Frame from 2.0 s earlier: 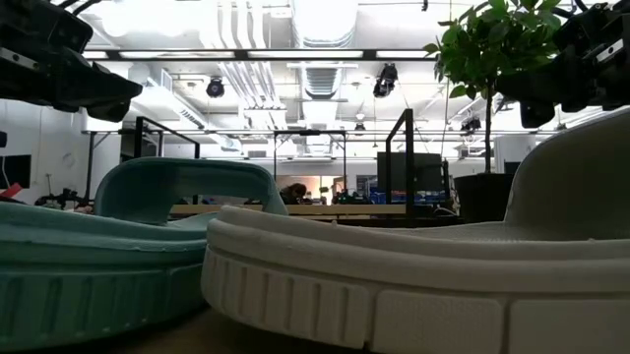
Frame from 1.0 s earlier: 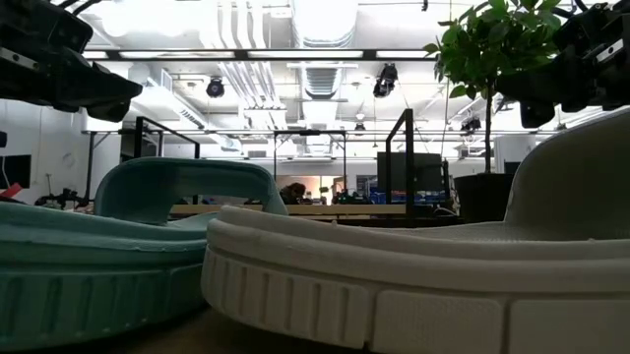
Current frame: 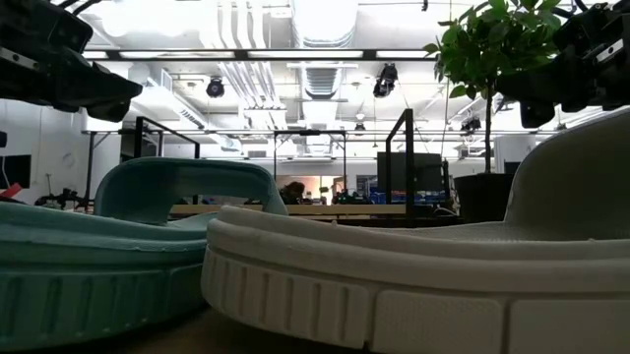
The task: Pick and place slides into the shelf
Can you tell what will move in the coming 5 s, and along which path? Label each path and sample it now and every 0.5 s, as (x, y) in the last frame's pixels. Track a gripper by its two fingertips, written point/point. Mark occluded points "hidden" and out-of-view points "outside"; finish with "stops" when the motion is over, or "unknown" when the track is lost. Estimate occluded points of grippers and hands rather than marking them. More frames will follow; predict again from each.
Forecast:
robot's left gripper: (137, 98)/(137, 98) (139, 89)/(139, 89) (158, 26)/(158, 26) (202, 3)/outside outside outside outside outside outside outside outside
robot's right gripper: (493, 88)/(493, 88) (493, 88)/(493, 88) outside/(515, 0) outside outside outside outside outside outside outside outside

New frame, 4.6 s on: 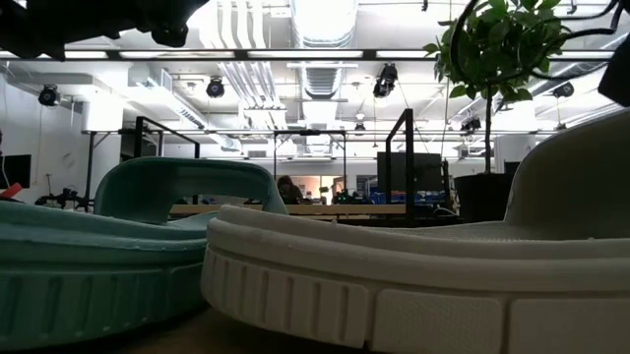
beige slide sandal: hidden hidden hidden hidden hidden hidden (608, 54) (541, 15) (374, 5) hidden (307, 7)
beige slide sandal: (463, 256) (463, 256) (463, 256) (457, 240) (451, 219) (453, 227) (463, 252) stops

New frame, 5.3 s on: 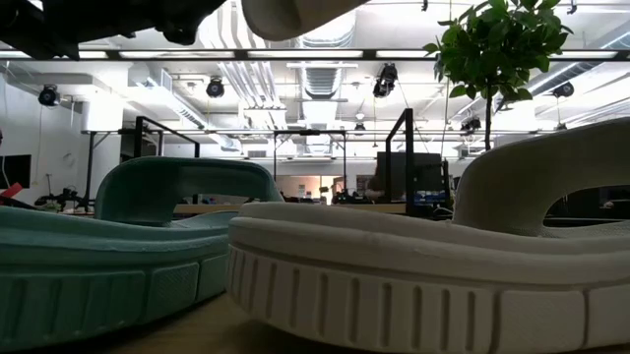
beige slide sandal: (298, 10) (295, 9) (288, 6) (284, 5) (283, 5) (283, 5) (286, 5) (295, 6) hidden hidden hidden
robot's left gripper: outside (239, 18)/(234, 2) (240, 4)/outside (261, 0)/outside (280, 3)/outside outside outside (276, 2)/(276, 1) (265, 7)/(265, 6) outside outside

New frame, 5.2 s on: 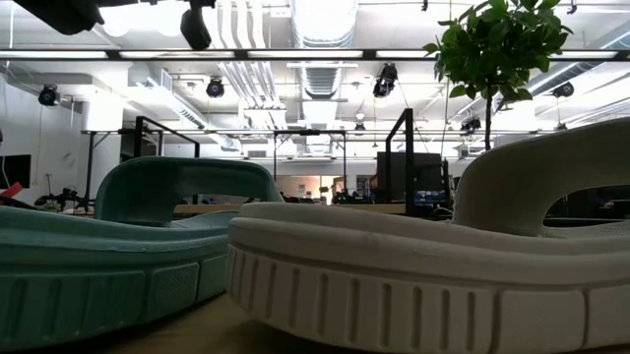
beige slide sandal: hidden hidden hidden hidden hidden hidden hidden (356, 5) (343, 8) (326, 14) (316, 19)
robot's right gripper: outside outside outside outside outside outside outside outside (349, 9)/(349, 7) (351, 29)/(351, 28) (344, 46)/(343, 45)

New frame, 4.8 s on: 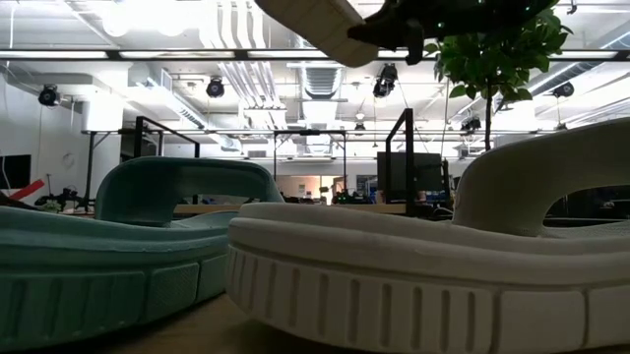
beige slide sandal: (317, 18) (314, 20) (309, 23) (311, 21) (318, 16) (314, 13) (287, 16) stops
robot's right gripper: (346, 37)/(346, 36) (343, 41)/(343, 40) (344, 39)/(343, 38) (344, 30)/(342, 28) (343, 19)/(341, 17) (333, 2)/outside (311, 23)/(309, 21) stops

